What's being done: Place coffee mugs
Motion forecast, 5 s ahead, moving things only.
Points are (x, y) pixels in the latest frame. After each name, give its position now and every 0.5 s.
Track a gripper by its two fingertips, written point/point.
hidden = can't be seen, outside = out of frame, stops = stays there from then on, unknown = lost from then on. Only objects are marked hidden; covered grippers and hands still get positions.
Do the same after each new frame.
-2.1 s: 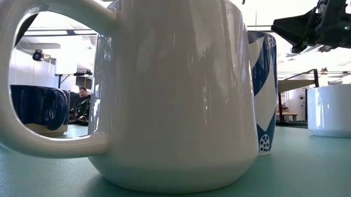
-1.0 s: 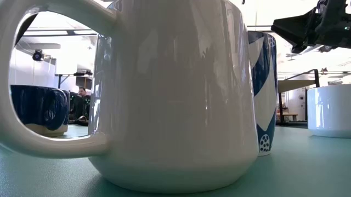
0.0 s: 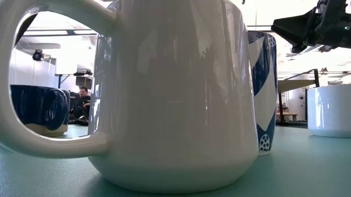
robot's left gripper: (184, 48)/(189, 46) (179, 41)/(184, 40) (189, 31)/(193, 30) (159, 33)/(165, 31) (98, 53)/(105, 51) (140, 61)/(143, 57) (173, 51)/(172, 47) (173, 60)/(172, 56) (170, 64)/(169, 60) (166, 67)/(165, 63) (162, 67)/(160, 63)
robot's right gripper: (274, 25)/(272, 28) (274, 25)/(272, 28) (274, 25)/(272, 28) (274, 25)/(272, 28) (274, 25)/(272, 28) (274, 25)/(272, 29) (274, 25)/(272, 29) (275, 23)/(272, 29) (273, 46)/(274, 52) (309, 73)/(317, 78) (320, 83)/(328, 87)

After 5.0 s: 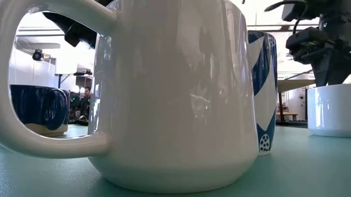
plain white mug: (339, 111) (339, 111) (339, 111) (324, 109) (309, 110) (298, 111) (297, 111) (297, 111) (303, 111) (304, 101) (284, 78)
robot's right gripper: (320, 83)/(328, 87) (317, 79)/(319, 82) (318, 93)/(317, 94) (309, 99)/(309, 99) (279, 93)/(278, 93) (267, 94)/(263, 94) (273, 76)/(274, 79) (292, 86)/(296, 89) (302, 97)/(305, 98) (303, 91)/(303, 91) (287, 61)/(287, 61)

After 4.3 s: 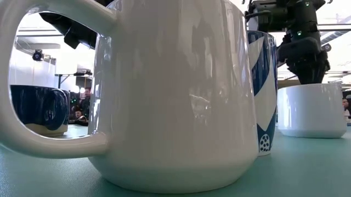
plain white mug: (312, 111) (292, 87) (272, 64) (267, 59) (268, 64) (266, 66) (264, 67) (263, 67) (263, 67) (265, 67) (269, 68)
robot's right gripper: (307, 97)/(307, 97) (298, 72)/(298, 72) (274, 51)/(274, 51) (275, 55)/(275, 55) (272, 62)/(272, 62) (272, 64)/(272, 64) (270, 64)/(270, 64) (266, 60)/(269, 60) (251, 49)/(253, 50) (251, 53)/(254, 54) (256, 63)/(257, 64)

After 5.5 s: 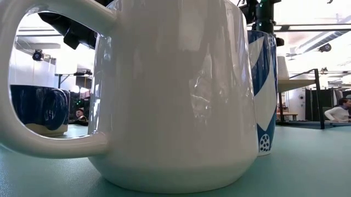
robot's left gripper: (164, 63)/(161, 56) (164, 63)/(161, 56) (164, 63)/(161, 57) (163, 65)/(161, 59) (163, 66)/(161, 60) (163, 65)/(161, 59) (164, 62)/(162, 55) (163, 57)/(161, 48) (163, 43)/(157, 32) (165, 38)/(160, 26) (165, 38)/(160, 27)
robot's right gripper: (262, 65)/(262, 65) (261, 67)/(261, 67) (262, 67)/(262, 67) (260, 67)/(260, 67) (261, 67)/(263, 67) (263, 50)/(265, 51) (274, 32)/(277, 34) (325, 28)/(327, 31) outside outside outside

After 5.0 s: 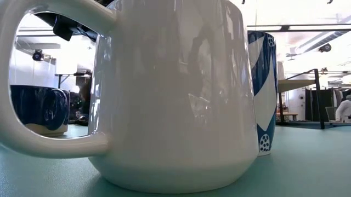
red and white patterned mug: hidden hidden hidden (341, 53) (331, 93) (338, 106) (346, 105) (349, 106) stops
robot's right gripper: outside outside outside outside (347, 69)/(347, 69) outside outside outside outside outside outside

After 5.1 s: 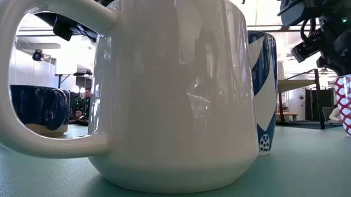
red and white patterned mug: (350, 106) (341, 92) (308, 61) (290, 57) (274, 57) (275, 58) (282, 62) (285, 63) stops
robot's left gripper: (165, 38)/(160, 26) (165, 39)/(160, 26) (164, 41)/(159, 29) (163, 43)/(158, 31) (162, 45)/(157, 33) stops
robot's right gripper: outside (343, 76)/(343, 77) (309, 51)/(309, 51) (289, 52)/(289, 52) (279, 49)/(279, 50) (281, 51)/(281, 51) (289, 56)/(289, 56) (293, 58)/(293, 58) (293, 58)/(293, 58) (294, 58)/(294, 58) (295, 56)/(296, 56)

